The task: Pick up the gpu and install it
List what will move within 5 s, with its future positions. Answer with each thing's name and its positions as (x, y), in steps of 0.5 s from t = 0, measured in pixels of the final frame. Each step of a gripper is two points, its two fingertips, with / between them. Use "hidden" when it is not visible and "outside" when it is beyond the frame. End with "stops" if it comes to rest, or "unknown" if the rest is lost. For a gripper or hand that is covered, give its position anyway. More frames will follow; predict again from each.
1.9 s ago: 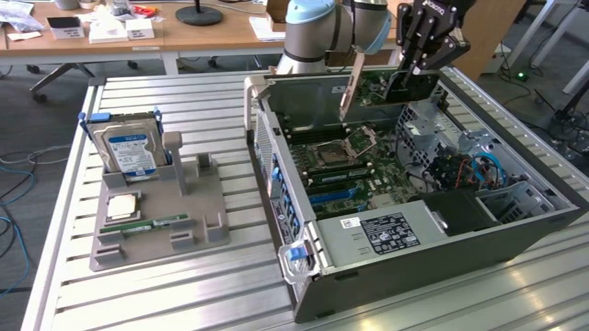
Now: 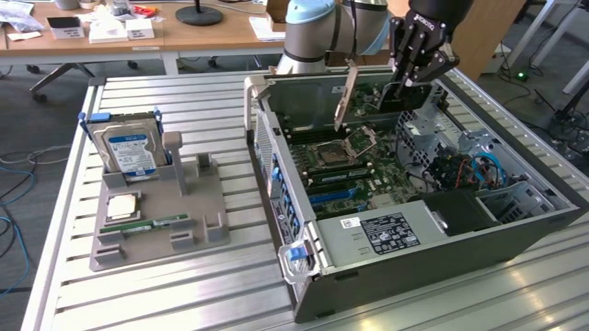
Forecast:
graphics card with metal bracket: (381, 97) (380, 99) (379, 101) (378, 102) (378, 104) (377, 106) (376, 108) (376, 109) (375, 111) stops
gripper: (395, 90)/(400, 96) (394, 91)/(399, 97) (392, 92)/(398, 99) (391, 94)/(396, 100) (390, 97)/(395, 103) (389, 97)/(394, 103) (389, 97)/(394, 103) (388, 100)/(393, 106) (388, 102)/(393, 108) stops

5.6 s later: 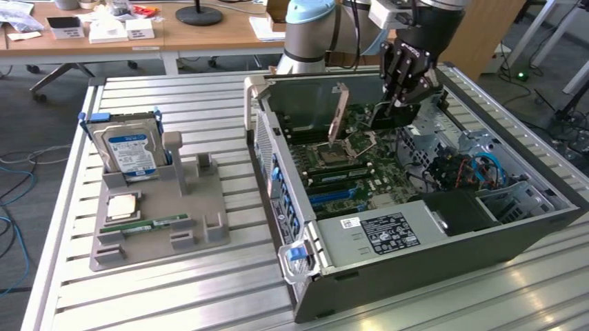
graphics card with metal bracket: (372, 117) (371, 118) (370, 119) (369, 121) (368, 123) (368, 125) (367, 127) (366, 129) stops
gripper: (385, 108)/(390, 114) (385, 109)/(390, 115) (385, 110)/(389, 116) (383, 113)/(388, 119) (382, 116)/(387, 122) (382, 118)/(386, 124) (381, 120)/(385, 126) (380, 121)/(385, 127) stops

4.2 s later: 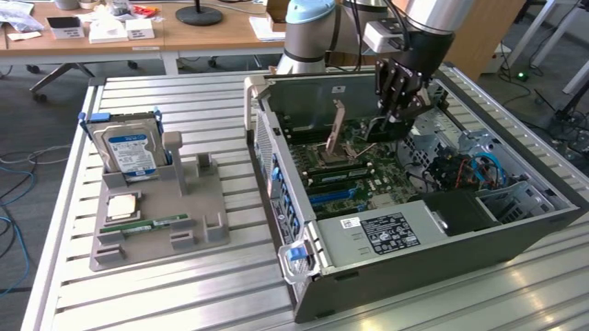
graphics card with metal bracket: (366, 131) (366, 132) (365, 134) (363, 136) (361, 137) (359, 139) (357, 141) stops
gripper: (381, 122)/(386, 129) (382, 125)/(386, 131) (381, 126)/(386, 132) (379, 127)/(383, 134) (376, 129)/(381, 136) (374, 131)/(379, 137) (373, 133)/(377, 140) stops

